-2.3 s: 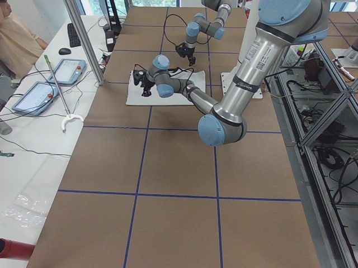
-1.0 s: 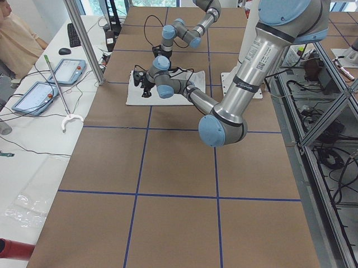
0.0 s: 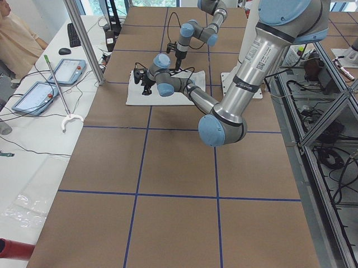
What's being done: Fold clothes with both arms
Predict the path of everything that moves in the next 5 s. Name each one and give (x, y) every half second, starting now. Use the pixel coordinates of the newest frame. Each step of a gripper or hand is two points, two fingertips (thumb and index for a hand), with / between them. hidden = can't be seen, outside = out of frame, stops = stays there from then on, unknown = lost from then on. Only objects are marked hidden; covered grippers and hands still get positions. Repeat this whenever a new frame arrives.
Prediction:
robot's right gripper: (175, 74)/(177, 67) (188, 77)/(193, 72) (196, 78)/(201, 74) (200, 77)/(205, 72) (198, 76)/(204, 72) (195, 75)/(201, 71) (196, 77)/(202, 73) (197, 77)/(202, 73) (198, 78)/(204, 74) stops

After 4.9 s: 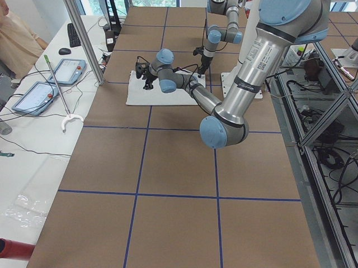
robot's left gripper: (144, 89)/(143, 80) (145, 89)/(144, 80) (145, 89)/(144, 80) (145, 88)/(144, 80) (154, 83)/(152, 74) (180, 85)/(176, 76) (199, 90)/(195, 83) (208, 98)/(203, 91) (213, 103)/(208, 96) (214, 105)/(210, 99) (213, 104)/(210, 100)
robot's right gripper: (199, 78)/(202, 76) (200, 78)/(202, 76) (199, 77)/(201, 76) (199, 76)/(199, 76) (199, 74)/(200, 74) (203, 73)/(203, 73) stops

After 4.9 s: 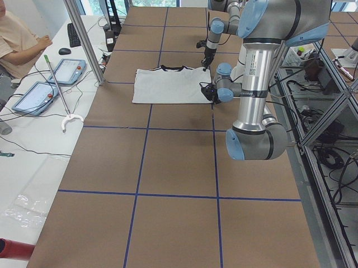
person's right hand: (46, 36)/(51, 41) (46, 36)/(51, 41) (46, 36)/(51, 41) (46, 36)/(51, 41) (46, 36)/(51, 41) (46, 36)/(51, 41) (46, 36)/(51, 41) (46, 36)/(51, 41) (44, 35)/(49, 39) (27, 27)/(31, 28) (9, 18)/(12, 16)
robot's left gripper: (213, 104)/(210, 101) (212, 104)/(209, 100) (212, 104)/(209, 100) (212, 104)/(210, 101) (211, 102)/(211, 102) (212, 95)/(212, 95) (215, 84)/(215, 84) (210, 76)/(210, 76) (190, 71)/(190, 71) (177, 75)/(177, 75) (172, 79)/(172, 79)
robot's right gripper: (204, 72)/(205, 72) (204, 72)/(205, 71) (204, 72)/(205, 71) (204, 72)/(205, 71) (204, 72)/(205, 71) (207, 71)/(207, 70) (214, 65)/(215, 65) (205, 58)/(206, 57) (190, 57)/(190, 57) (176, 57)/(177, 57) (166, 61)/(167, 60)

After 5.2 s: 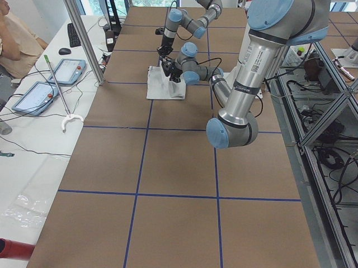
robot's left gripper: (170, 80)/(170, 80) (168, 81)/(168, 81) (156, 85)/(156, 84) (138, 94)/(136, 89) (135, 95)/(135, 89) (139, 96)/(140, 90) (130, 112)/(133, 105) (115, 136)/(120, 128) (115, 151)/(123, 140) (128, 169)/(137, 152) (130, 172)/(139, 155)
robot's right gripper: (162, 62)/(163, 61) (159, 63)/(160, 63) (157, 64)/(159, 64) (141, 60)/(148, 58) (140, 52)/(148, 49) (147, 44)/(153, 42) (154, 31)/(158, 28) (162, 11)/(163, 7) (170, 3)/outside (175, 6)/(175, 1) (176, 7)/(176, 3)

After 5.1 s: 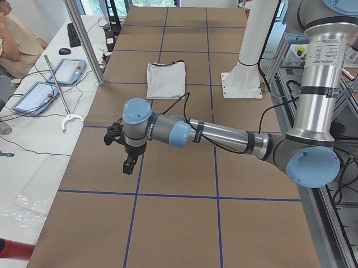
robot's left gripper: (130, 172)/(139, 155) (127, 185)/(138, 166) (135, 197)/(145, 178) (135, 196)/(144, 177) (132, 193)/(142, 174) (132, 192)/(142, 174) (131, 187)/(141, 169) (131, 186)/(142, 168) (131, 186)/(142, 168) (131, 183)/(142, 165) (132, 182)/(142, 164)

